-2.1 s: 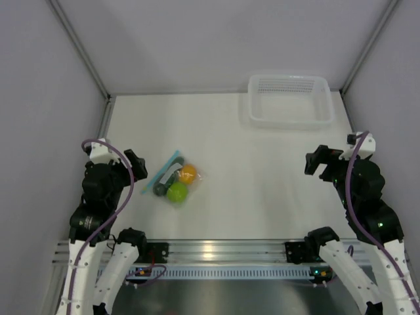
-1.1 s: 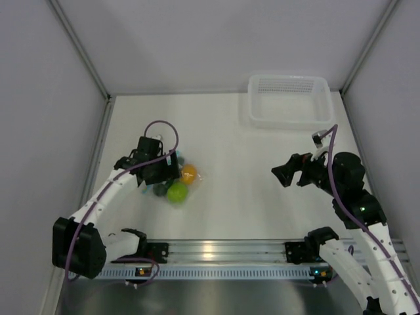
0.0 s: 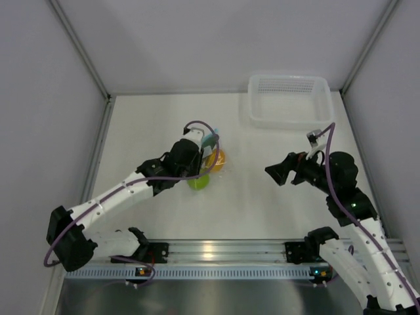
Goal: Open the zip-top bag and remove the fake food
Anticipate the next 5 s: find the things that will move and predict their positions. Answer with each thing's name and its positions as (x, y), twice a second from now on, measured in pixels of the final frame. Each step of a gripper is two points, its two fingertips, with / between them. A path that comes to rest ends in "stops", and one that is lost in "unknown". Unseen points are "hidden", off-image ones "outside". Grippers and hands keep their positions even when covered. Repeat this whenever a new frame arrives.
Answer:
clear zip-top bag with blue seal: (206, 161) (223, 156) (231, 161) (233, 161) (236, 161) (243, 170) (251, 172) (257, 177) (259, 183) (259, 183) (260, 178)
dark green fake avocado: hidden hidden (220, 156) (222, 154) (224, 152) (229, 160) (232, 162) (235, 167) (236, 173) (237, 173) (240, 167)
green fake cucumber: (204, 150) (223, 145) (236, 151) (237, 152) (240, 154) (248, 163) (255, 168) (263, 176) (266, 183) (267, 183) (267, 177)
fake orange: (215, 160) (231, 161) (241, 169) (244, 172) (248, 175) (259, 183) (269, 187) (277, 193) (281, 197) (283, 194) (283, 190)
lime-green fake apple: (198, 179) (212, 176) (221, 180) (222, 179) (228, 176) (234, 185) (240, 187) (244, 192) (246, 198) (248, 198) (249, 193)
robot's left gripper: (192, 164)/(199, 166) (206, 162)/(212, 167) (215, 164)/(220, 170) (215, 166)/(221, 172) (202, 153)/(223, 168) (192, 136)/(214, 150) (206, 144)/(222, 163) (217, 144)/(221, 169) (221, 162)/(219, 170) (222, 161)/(219, 174) (221, 164)/(221, 168)
robot's right gripper: (266, 167)/(284, 162) (253, 163)/(264, 160) (239, 162)/(246, 159) (244, 156)/(244, 156) (246, 158)/(246, 158) (257, 165)/(257, 165) (265, 168)/(265, 168) (275, 176)/(275, 176) (276, 180)/(276, 180) (279, 173)/(279, 173) (279, 170)/(279, 170)

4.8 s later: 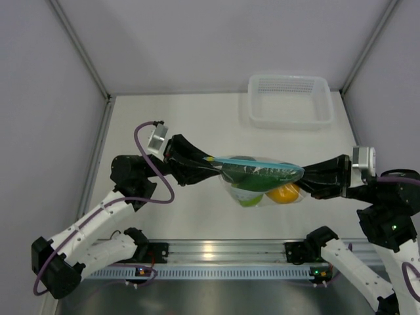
clear zip-top bag with blue seal: (260, 180) (260, 175) (257, 163) (246, 172) (249, 184) (250, 186) (249, 185) (249, 186) (249, 187) (249, 187) (247, 179)
dark green fake avocado: (240, 168) (241, 164) (241, 155) (240, 164) (241, 176) (242, 179) (241, 178) (242, 179) (242, 180) (242, 180) (240, 173)
green fake cucumber: (267, 179) (267, 173) (264, 158) (256, 177) (257, 187) (259, 189) (259, 188) (260, 190) (260, 191) (260, 191) (257, 186)
fake orange: (283, 192) (284, 185) (278, 173) (252, 182) (251, 194) (253, 195) (252, 193) (253, 195) (254, 196) (253, 195) (253, 188)
lime-green fake apple: (249, 195) (251, 190) (251, 177) (226, 174) (226, 185) (227, 187) (226, 188) (227, 189) (227, 190) (227, 188) (227, 179)
robot's left gripper: (222, 162)/(221, 170) (222, 162)/(222, 163) (225, 152)/(225, 152) (229, 159)/(229, 160) (234, 171)/(234, 171) (235, 173)/(235, 173) (234, 172)/(234, 173) (235, 175)/(235, 175) (235, 175)/(235, 175) (234, 174)/(234, 175) (231, 166)/(231, 167)
robot's right gripper: (279, 170)/(279, 170) (279, 164)/(279, 164) (287, 151)/(298, 138) (271, 155)/(283, 140) (244, 167)/(247, 157) (230, 171)/(231, 166) (231, 170)/(232, 164) (232, 163)/(234, 156) (231, 166)/(232, 159) (231, 166)/(231, 165) (234, 162)/(234, 162)

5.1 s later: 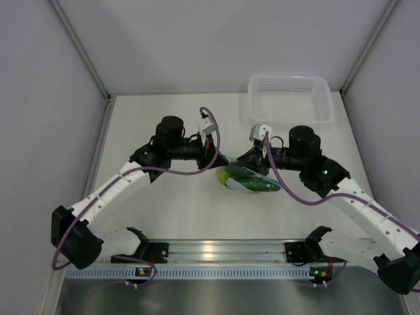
clear zip-top bag with blue seal: (246, 177) (234, 160) (226, 155) (226, 161) (229, 169) (234, 175) (233, 176) (237, 171) (244, 165) stops
dark green fake avocado: (239, 171) (228, 151) (220, 146) (223, 153) (230, 163) (232, 168) (231, 169) (237, 164) (247, 159) (250, 156) (249, 156)
green fake cucumber: (255, 184) (241, 167) (231, 160) (232, 166) (237, 174) (243, 182) (241, 183) (242, 178) (244, 172) (247, 170) (242, 166)
fake orange: (253, 185) (244, 171) (235, 167) (234, 172) (235, 178) (237, 185) (236, 186) (243, 183) (256, 178) (260, 176) (252, 176)
lime-green fake apple: (227, 175) (218, 157) (210, 153) (210, 161) (212, 172) (213, 176) (213, 176) (222, 169) (239, 159) (244, 155) (240, 154)
robot's left gripper: (228, 162)/(228, 162) (211, 141)/(211, 141) (200, 137)/(200, 137) (214, 152)/(214, 152) (220, 159)/(220, 159) (222, 164)/(222, 164) (222, 164)/(222, 164) (215, 144)/(223, 148) (210, 149)/(226, 148) (217, 164)/(234, 160) (221, 161)/(221, 161)
robot's right gripper: (236, 161)/(236, 160) (248, 161)/(248, 160) (250, 164)/(251, 163) (250, 167)/(254, 162) (245, 163)/(250, 157) (241, 163)/(246, 156) (240, 167)/(242, 163) (242, 160)/(242, 160) (252, 154)/(252, 154) (255, 152)/(255, 152) (256, 152)/(256, 152)

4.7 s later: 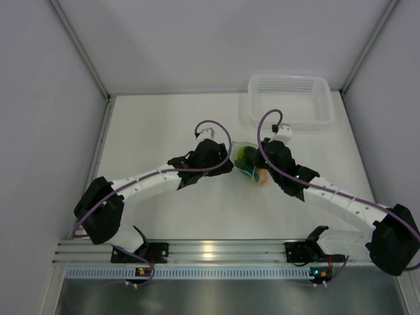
clear zip-top bag with blue seal: (251, 163) (241, 164) (230, 161) (229, 169) (228, 173) (227, 176) (224, 178) (222, 179) (219, 179) (217, 180) (215, 180)
dark green fake avocado: (251, 156) (247, 156) (234, 160) (234, 169) (235, 174) (234, 175) (232, 178) (232, 180) (233, 186) (231, 188) (229, 186)
green fake cucumber: (247, 169) (238, 164) (227, 169) (227, 178) (227, 183) (229, 185) (226, 187) (224, 188) (221, 188) (218, 188) (217, 188)
fake orange: (261, 176) (244, 177) (218, 177) (216, 182) (215, 185) (214, 187) (209, 188) (207, 189) (204, 188) (201, 187) (200, 187)
lime-green fake apple: (245, 154) (236, 154) (223, 152) hidden hidden hidden hidden hidden hidden hidden hidden
robot's left gripper: (218, 168)/(232, 165) (214, 154)/(214, 154) (219, 144)/(219, 144) (228, 161)/(228, 161) (230, 161)/(230, 161) (228, 166)/(228, 166) (224, 170)/(224, 170) (220, 169)/(220, 169) stops
robot's right gripper: (255, 151)/(255, 151) (261, 155)/(261, 155) (250, 159)/(251, 159) (248, 159)/(251, 159) (237, 167)/(241, 167) (232, 167)/(239, 167) (224, 170)/(235, 172) (226, 172)/(235, 172) (231, 173)/(237, 173) (229, 178)/(238, 178) (225, 184)/(234, 183)

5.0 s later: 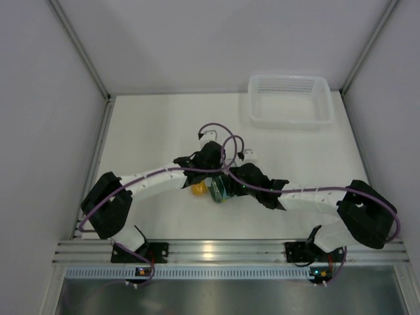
clear zip-top bag with blue seal: (215, 180) (214, 183) (212, 182) (211, 181) (211, 181) (210, 177) (214, 172) (219, 170) (219, 170) (221, 165) (226, 165)
dark green fake avocado: (229, 186) (227, 183) (226, 179) hidden hidden (238, 163) hidden hidden (290, 111) (292, 108) (295, 106)
green fake cucumber: (217, 188) (216, 190) (215, 188) (214, 188) (215, 188) (213, 185) (212, 181) (213, 179) (212, 179) (215, 174) (220, 174)
fake orange: (199, 187) (198, 187) (197, 188) (195, 188) (196, 189) (194, 189) (200, 186) (209, 185) (211, 181) (215, 176) (216, 181)
robot's left gripper: (218, 168)/(218, 168) (222, 171)/(222, 171) (220, 170)/(220, 170) (219, 172)/(219, 172) (219, 172)/(219, 172) (216, 164)/(216, 164) (215, 157)/(215, 157) (212, 155)/(212, 155) (210, 157)/(210, 157) (211, 151)/(211, 151) (218, 151)/(218, 151)
robot's right gripper: (225, 185)/(234, 184) (223, 183)/(235, 181) (221, 176)/(233, 173) (220, 172)/(233, 169) (221, 169)/(234, 166) (232, 161)/(246, 158) (267, 117)/(282, 117) (280, 103)/(293, 103) (275, 105)/(296, 104) (266, 108)/(277, 110) (240, 149)/(245, 148)

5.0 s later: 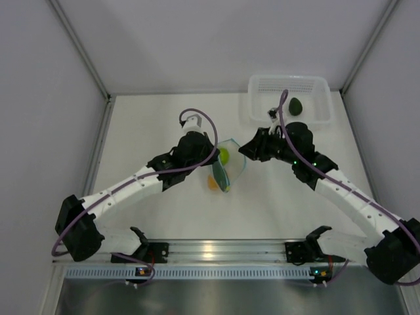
clear zip-top bag with blue seal: (226, 165) (227, 167) (227, 167) (228, 164) (232, 160) (227, 164) (223, 168) (222, 169) (221, 171) (219, 172) (217, 172)
dark green fake avocado: (295, 106) (300, 106) (303, 108) (302, 111) (302, 110) (302, 110) (302, 110) (302, 110) (302, 110) hidden (302, 110)
green fake cucumber: (220, 174) (224, 175) (226, 174) (227, 170) (230, 165) (229, 167) (227, 169) (226, 166) (228, 154) (258, 104) (281, 87)
fake orange: (216, 181) (218, 179) (219, 176) (217, 171) hidden (214, 174) (213, 178) (213, 180) (213, 181) (213, 182) (211, 184)
lime-green fake apple: (220, 156) hidden hidden (230, 148) (238, 145) (231, 150) hidden hidden (219, 164) (216, 163) (213, 164)
robot's left gripper: (218, 151)/(218, 151) (231, 153)/(231, 153) (233, 154)/(233, 154) (229, 153)/(229, 153) (231, 155)/(231, 155) (224, 150)/(224, 150) (217, 150)/(217, 150) (217, 153)/(217, 153) (218, 156)/(218, 156) (213, 157)/(214, 157) (208, 155)/(208, 155)
robot's right gripper: (240, 149)/(244, 148) (231, 168)/(236, 167) (223, 170)/(232, 170) (221, 169)/(232, 171) (221, 167)/(229, 168) (222, 170)/(230, 169) (224, 177)/(231, 175) (224, 180)/(230, 176) (225, 166)/(233, 163) (244, 120)/(253, 119) (279, 88)/(287, 90)

